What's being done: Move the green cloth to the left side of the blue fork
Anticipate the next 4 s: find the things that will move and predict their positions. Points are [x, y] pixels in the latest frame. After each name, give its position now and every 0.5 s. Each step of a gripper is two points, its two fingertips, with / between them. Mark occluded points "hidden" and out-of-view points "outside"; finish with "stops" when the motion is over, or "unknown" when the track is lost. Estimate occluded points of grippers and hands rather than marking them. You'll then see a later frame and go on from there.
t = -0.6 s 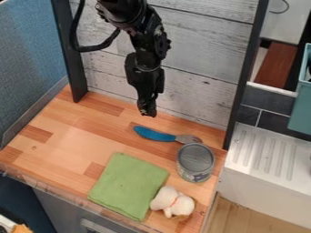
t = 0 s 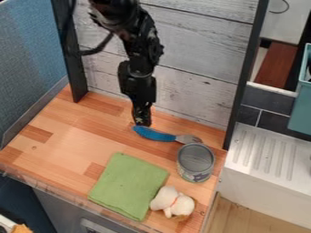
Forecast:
green cloth: [129, 185] [129, 185] [129, 185] [124, 182] [120, 178] [112, 171] [95, 149] [92, 130] [96, 119]
black robot gripper: [141, 125]/[146, 120] [135, 148]/[140, 136] [129, 170]/[135, 152] [124, 176]/[132, 162] [120, 182]/[128, 171] [112, 181]/[121, 174] [96, 158]/[105, 153] [94, 138]/[103, 133] [100, 123]/[108, 118]

